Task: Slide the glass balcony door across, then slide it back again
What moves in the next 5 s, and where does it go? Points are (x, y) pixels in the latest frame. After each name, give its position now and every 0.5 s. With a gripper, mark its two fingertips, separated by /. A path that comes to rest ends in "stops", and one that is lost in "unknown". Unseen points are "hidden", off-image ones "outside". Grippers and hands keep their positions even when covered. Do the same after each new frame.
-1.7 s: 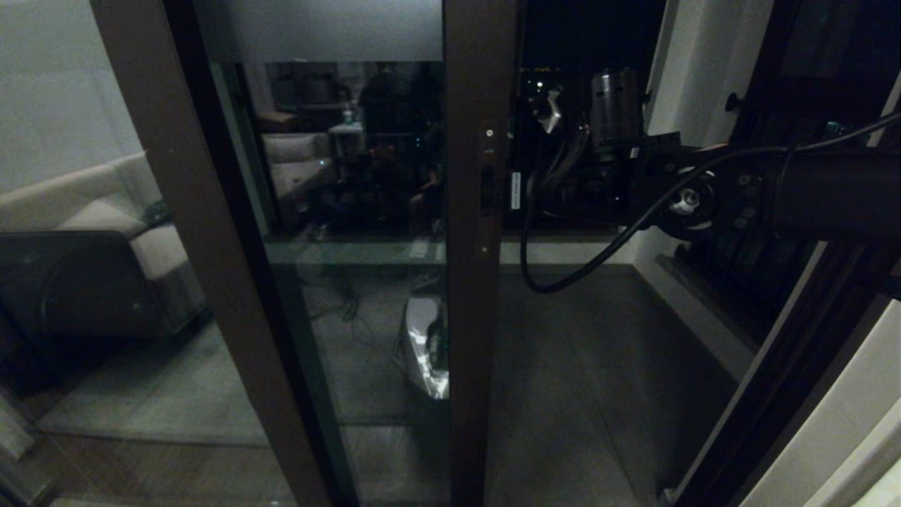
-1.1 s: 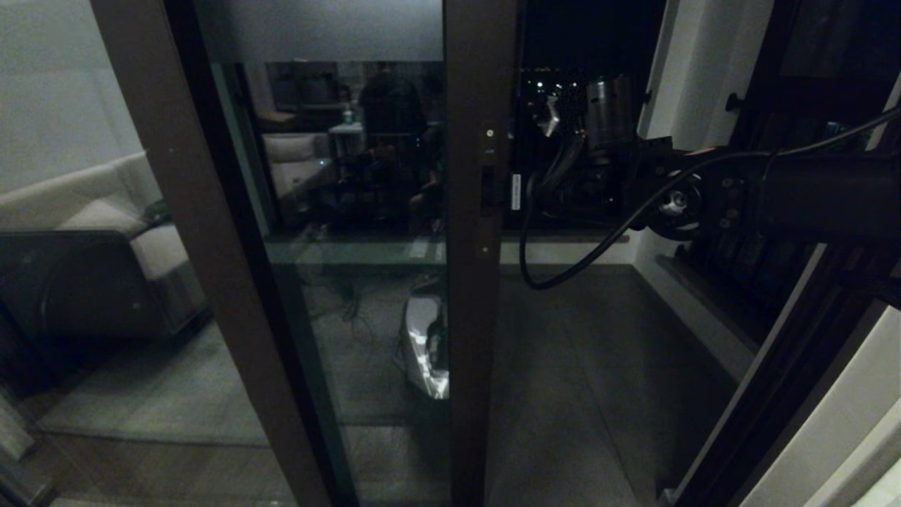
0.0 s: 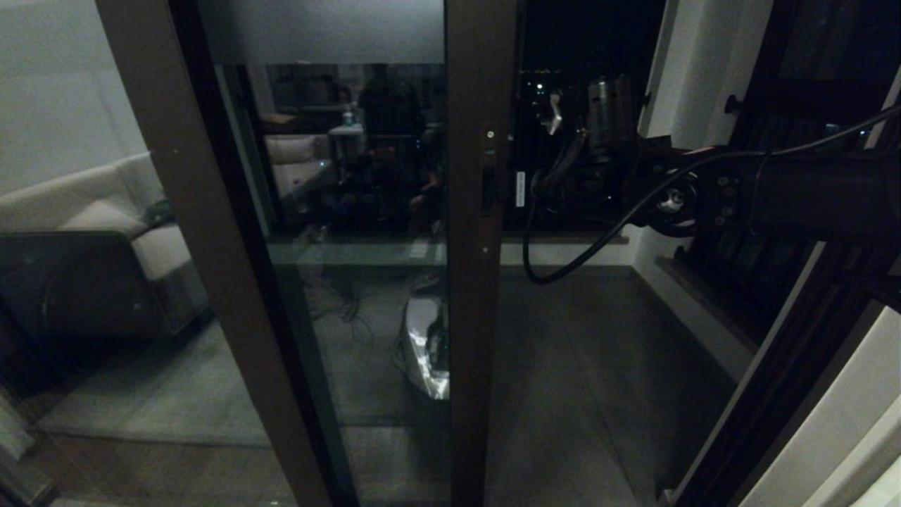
sliding glass door: (317, 239) (319, 239) (325, 239) (336, 239) (347, 239) (355, 239) (365, 239) (379, 239) (392, 239) (400, 239) (409, 239)
black robot gripper: (486, 187)/(486, 193) (488, 189)/(488, 195) (496, 191)/(496, 196) (514, 191)/(514, 196) (531, 191)/(531, 197) (546, 192)/(546, 197) (562, 193)/(562, 199) (585, 194)/(585, 199) (607, 194)/(607, 200) (622, 194)/(622, 200) (635, 194)/(635, 200)

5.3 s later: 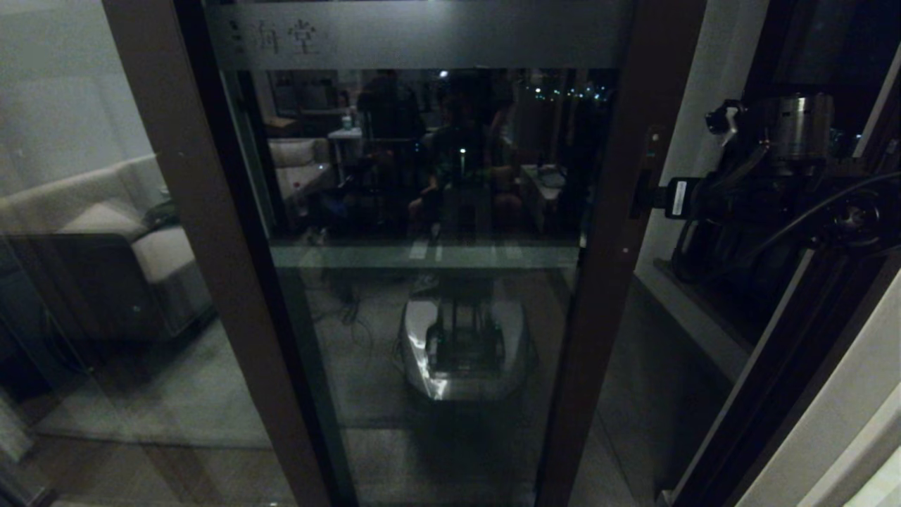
sliding glass door: (414, 239) (420, 239) (427, 239) (437, 239) (447, 239) (454, 239) (460, 239) (468, 239) (476, 239) stops
black robot gripper: (642, 194)/(642, 200) (653, 194)/(653, 200) (664, 196)/(664, 201) (682, 197)/(682, 202) (699, 198)/(699, 203) (709, 199)/(709, 205) (719, 200)/(719, 206) (733, 202)/(733, 208) (748, 204)/(748, 210) (750, 204)/(750, 209) (756, 203)/(756, 209)

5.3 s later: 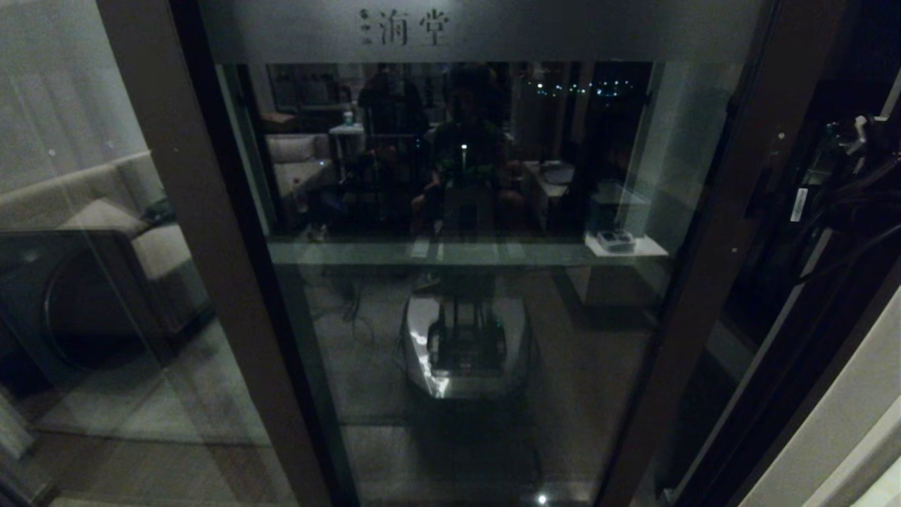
sliding glass door: (480, 239) (493, 239) (500, 239) stops
black robot gripper: (760, 204)/(760, 210) (778, 207)/(778, 212) (791, 205)/(791, 211) (803, 201)/(803, 207) (815, 196)/(815, 201) (836, 175)/(836, 181) (815, 165)/(815, 170) (790, 175)/(790, 180) (765, 185)/(765, 190) stops

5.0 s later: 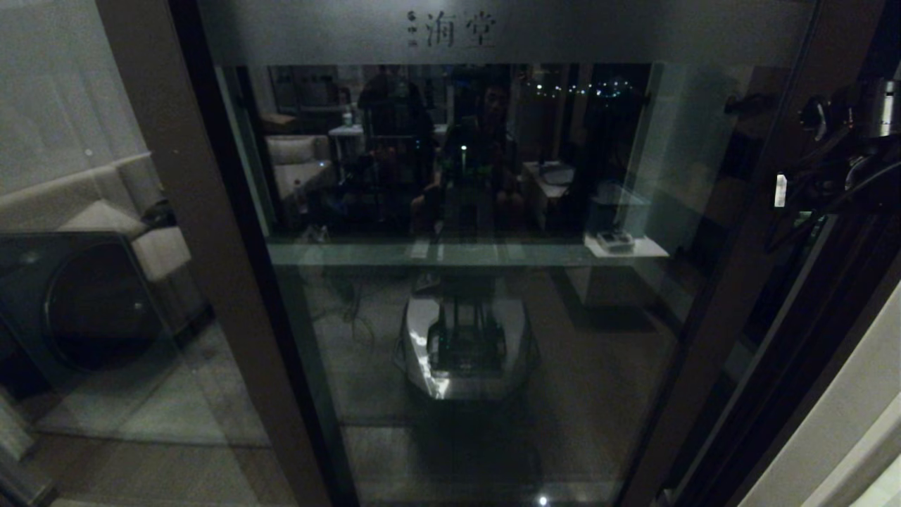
sliding glass door: (504, 239) (506, 239) (514, 239) (523, 239) (526, 239) (528, 239) (530, 239) (532, 239) (537, 239) stops
black robot gripper: (759, 187)/(759, 193) (761, 187)/(761, 193) (771, 188)/(771, 193) (784, 190)/(784, 195) (790, 189)/(790, 195) (793, 188)/(793, 193) (796, 186)/(796, 192) (799, 184)/(799, 190) (805, 183)/(805, 189) stops

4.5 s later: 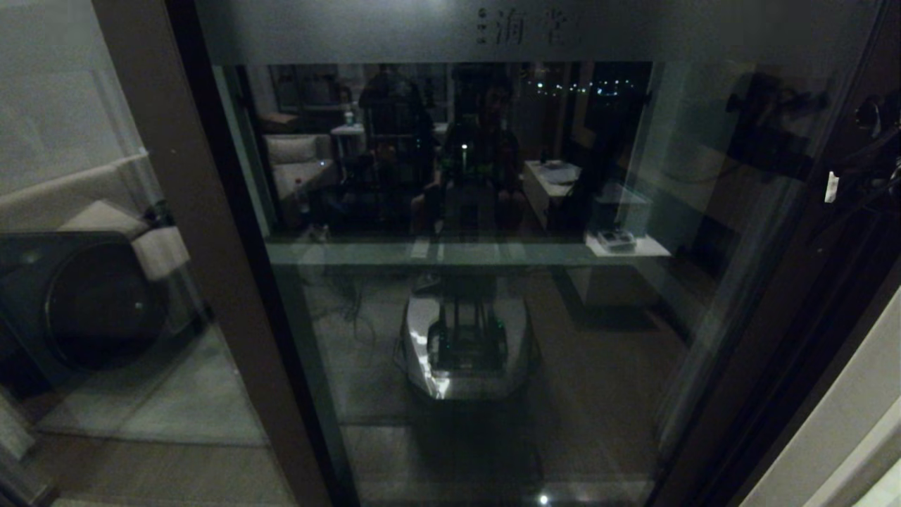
sliding glass door: (538, 239) (541, 239) (547, 239) (551, 239) stops
black robot gripper: (807, 183)/(807, 189) (811, 183)/(811, 189) (820, 183)/(820, 189) (826, 183)/(826, 189) (828, 182)/(828, 188) (831, 181)/(831, 186) (834, 180)/(834, 185) (847, 175)/(847, 180) outside outside outside

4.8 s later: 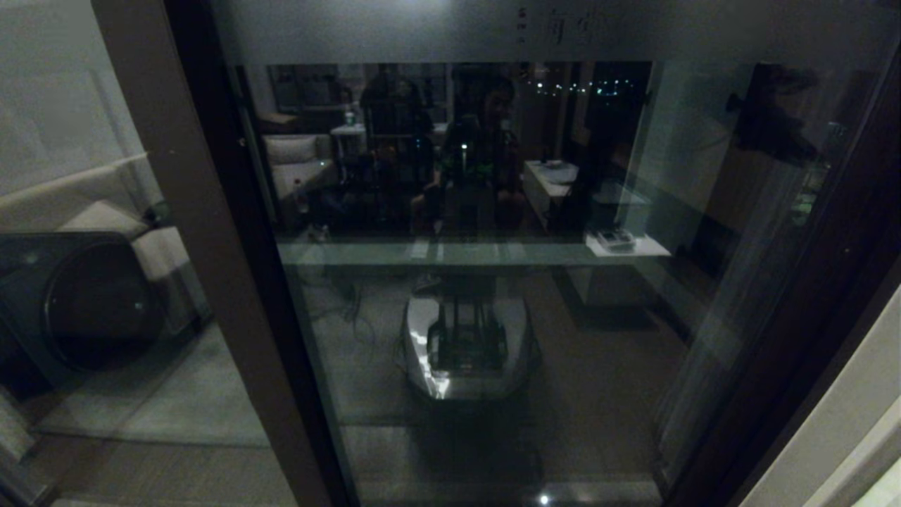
black robot gripper: outside outside (860, 180)/(860, 186) (858, 177)/(858, 183) (853, 175)/(853, 181) (846, 176)/(846, 181) (842, 175)/(842, 181) (838, 174)/(838, 179) (834, 174)/(834, 180) (831, 178)/(831, 183) (826, 183)/(826, 189)

